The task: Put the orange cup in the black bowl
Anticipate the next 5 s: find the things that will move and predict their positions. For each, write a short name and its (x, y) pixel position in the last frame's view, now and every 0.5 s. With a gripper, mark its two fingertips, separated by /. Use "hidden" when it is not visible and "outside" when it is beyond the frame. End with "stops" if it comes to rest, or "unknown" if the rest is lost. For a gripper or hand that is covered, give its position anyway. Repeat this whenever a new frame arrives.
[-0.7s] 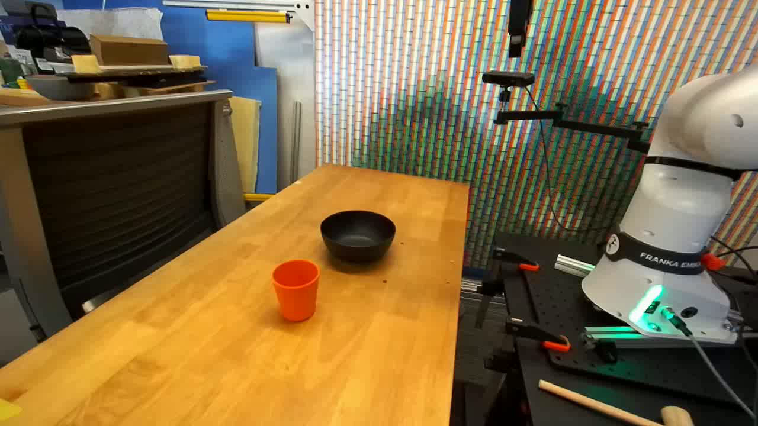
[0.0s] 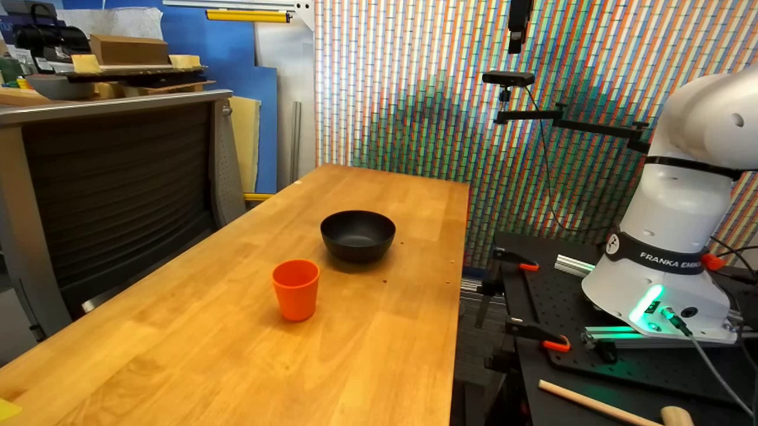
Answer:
orange cup: (296, 290) (296, 290) (296, 290) (296, 290) (296, 290) (297, 289) (303, 285) (319, 273) (323, 195) (362, 208) (361, 223)
gripper: (519, 43)/(514, 53) (518, 46)/(512, 55) (446, 106)/(432, 111) (378, 184)/(365, 201) (324, 240)/(311, 270) (297, 237)/(284, 268) (318, 264)/(311, 284) (327, 265)/(326, 267) (328, 167)/(327, 168) (375, 200)/(373, 201) (378, 227)/(375, 229)

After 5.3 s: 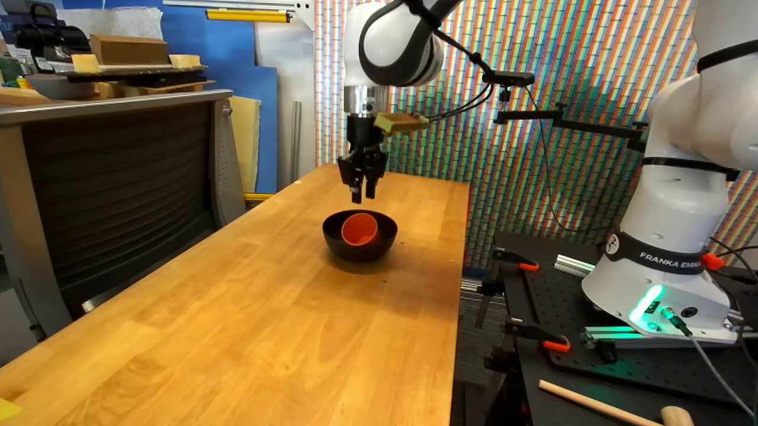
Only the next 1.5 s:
gripper: (370, 200)/(358, 205) (391, 109)/(369, 111) (421, 77)/(401, 76) (426, 88)/(408, 89)

